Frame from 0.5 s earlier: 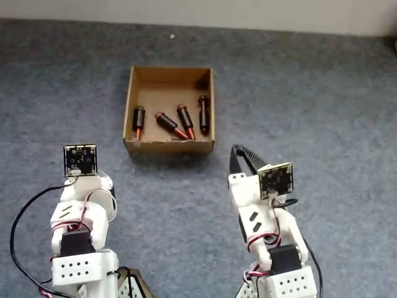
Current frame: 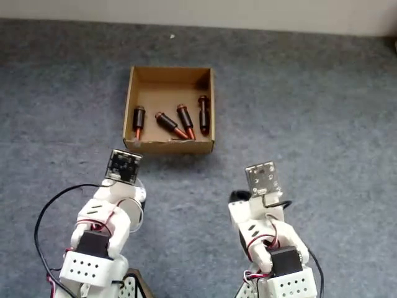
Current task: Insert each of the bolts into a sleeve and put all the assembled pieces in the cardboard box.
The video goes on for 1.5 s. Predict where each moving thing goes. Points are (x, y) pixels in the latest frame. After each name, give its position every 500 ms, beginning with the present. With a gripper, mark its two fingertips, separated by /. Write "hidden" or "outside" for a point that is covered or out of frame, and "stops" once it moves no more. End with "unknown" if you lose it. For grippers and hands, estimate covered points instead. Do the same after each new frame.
left gripper: (136, 202)/(131, 201) (137, 217)/(133, 215) (135, 228)/(131, 227) (135, 228)/(131, 227)
right gripper: (233, 193)/(237, 192) (238, 220)/(242, 219) stops

